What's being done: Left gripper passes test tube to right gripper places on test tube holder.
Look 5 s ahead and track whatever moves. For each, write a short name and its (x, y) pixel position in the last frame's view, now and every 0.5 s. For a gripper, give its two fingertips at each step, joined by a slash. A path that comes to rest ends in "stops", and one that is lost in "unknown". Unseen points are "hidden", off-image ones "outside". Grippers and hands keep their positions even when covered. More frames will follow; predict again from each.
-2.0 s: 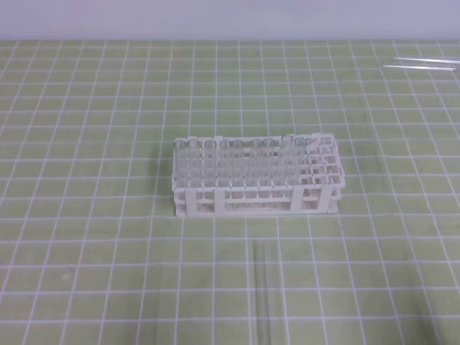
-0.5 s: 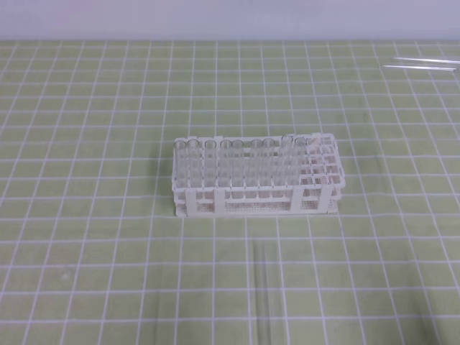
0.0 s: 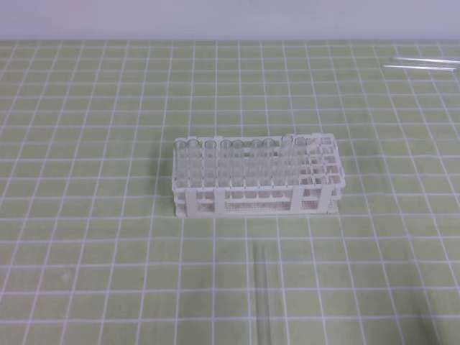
clear glass test tube: (262, 297) (262, 297) (262, 297) (262, 297) (262, 297) (262, 297) (262, 297) (262, 297) (260, 297) hidden (270, 217)
left gripper: outside outside outside outside outside (247, 312)/(267, 316) (240, 322)/(277, 330) (247, 337)/(285, 344) (253, 340)/(268, 343) (255, 295)/(272, 301) (240, 272)/(249, 279)

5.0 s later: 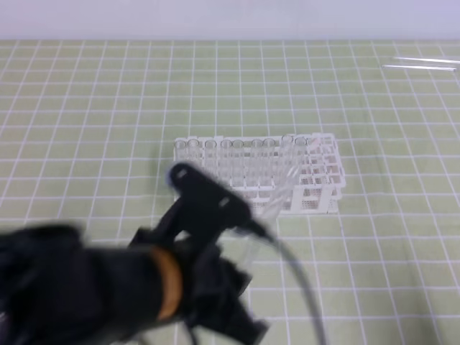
clear glass test tube: (270, 217) (255, 259) (295, 282) (311, 284) (315, 282) (319, 279) (325, 277) (331, 272) (349, 277) (365, 276) (372, 276)
left gripper: (240, 272)/(249, 279) (225, 295)/(237, 311) (266, 311)/(278, 329) (282, 311)/(295, 331) (287, 310)/(300, 329) (293, 308)/(306, 327) (300, 305)/(313, 325) (308, 302)/(321, 322) (326, 306)/(340, 328) (345, 304)/(359, 327) (353, 303)/(367, 326)
right gripper: outside outside outside outside outside outside (440, 236)/(419, 266) (409, 224)/(392, 268) (388, 206)/(374, 254) (384, 204)/(371, 252) (380, 215)/(367, 264)

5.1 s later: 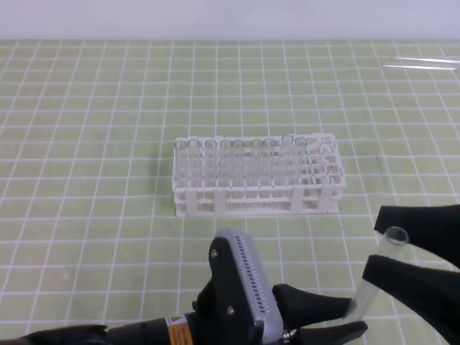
clear glass test tube: (373, 277) (372, 277) (374, 275) (374, 273) (374, 264) (376, 252) (384, 239) (392, 225) (397, 217) (402, 210) (394, 180)
left gripper: (354, 303)/(367, 326) (354, 303)/(367, 326) (354, 304)/(368, 328) (351, 301)/(366, 325) (334, 281)/(359, 313) (293, 270)/(322, 305) (225, 279)/(243, 304) (156, 289)/(164, 302) (136, 301)/(142, 312) (129, 314)/(134, 325) (127, 317)/(133, 328)
right gripper: (378, 218)/(366, 267) (375, 231)/(367, 265) (376, 233)/(369, 257) (376, 231)/(369, 254) (378, 224)/(370, 246) (384, 214)/(375, 234) (395, 199)/(383, 218) (406, 185)/(392, 202) (413, 176)/(397, 191) (419, 167)/(403, 181) (402, 141)/(387, 155)

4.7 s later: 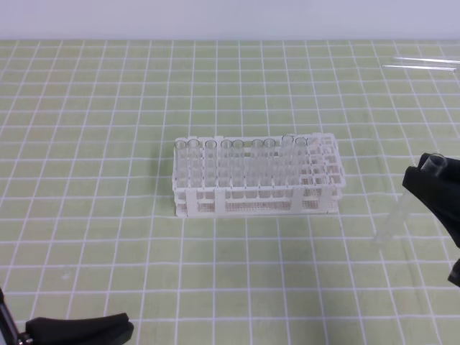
clear glass test tube: (408, 200) (385, 167) (364, 139) (355, 132) (353, 115) (370, 80) (374, 73) (361, 91) (340, 116) (325, 134) (316, 137)
right gripper: (421, 162)/(405, 177) (389, 127)/(375, 141) (362, 97)/(349, 111) (354, 89)/(341, 103) (353, 72)/(340, 85) (377, 36)/(360, 46) (393, 31)/(372, 35) (379, 48)/(358, 51) (356, 73)/(336, 78) (336, 95)/(319, 101) (324, 101)/(307, 107)

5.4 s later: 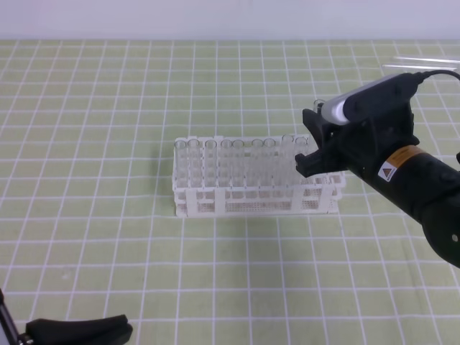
clear glass test tube: (313, 144) (312, 149) (312, 150) (312, 153) (313, 155) (314, 167) (314, 172) stops
right gripper: (320, 110)/(303, 116) (318, 116)/(302, 122) (318, 116)/(302, 123) (318, 120)/(302, 127) (319, 120)/(303, 128) (326, 111)/(305, 121) outside outside outside outside outside

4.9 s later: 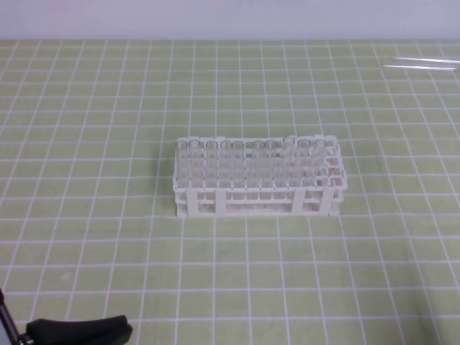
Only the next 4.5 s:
left gripper: (126, 318)/(132, 329) (105, 300)/(112, 310) (76, 274)/(86, 284) (48, 248)/(59, 258) outside outside outside outside outside outside

